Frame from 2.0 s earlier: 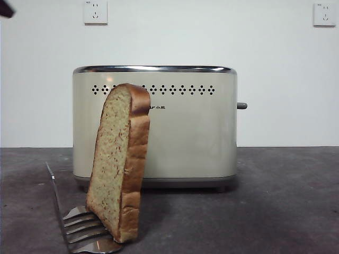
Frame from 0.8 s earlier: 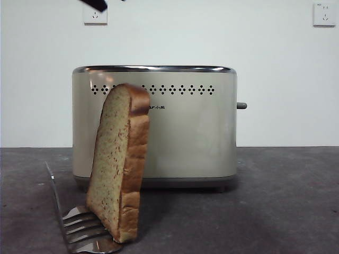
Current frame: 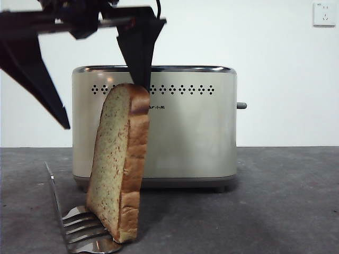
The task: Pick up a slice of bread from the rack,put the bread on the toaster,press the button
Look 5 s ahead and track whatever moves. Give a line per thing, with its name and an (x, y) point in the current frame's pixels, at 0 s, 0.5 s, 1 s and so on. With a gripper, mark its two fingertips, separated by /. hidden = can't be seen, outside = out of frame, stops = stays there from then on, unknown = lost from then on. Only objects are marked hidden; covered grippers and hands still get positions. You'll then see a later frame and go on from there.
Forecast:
slice of bread: (118, 163) (114, 160) (109, 126) (109, 43) (125, 0) (137, 12) (142, 25) (149, 26) (149, 34) (151, 57) (154, 71)
left gripper: (68, 128)/(142, 103) (103, 122)/(123, 105) (91, 91)/(102, 83) (80, 3)/(87, 2) outside outside outside outside (139, 8)/(141, 10) (148, 49)/(150, 49) (154, 63)/(155, 63)

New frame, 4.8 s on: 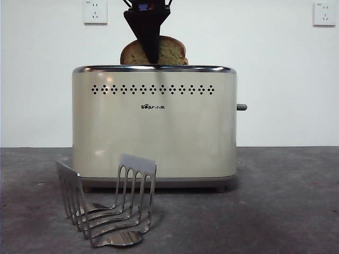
slice of bread: (155, 71) (154, 70) (154, 70) (154, 75) (154, 88) (155, 99) (155, 100) (154, 87) (153, 69) stops
grey toaster lever: (242, 107) (242, 107) (242, 107) (242, 112) (242, 127) (242, 138) (242, 139) (242, 125) (242, 107) stops
right gripper: outside outside (263, 40)/(264, 42) (239, 93)/(240, 95) (237, 120)/(238, 122) (237, 131)/(238, 133) (237, 133)/(238, 135) (241, 100)/(242, 102) (272, 0)/(274, 1) outside outside

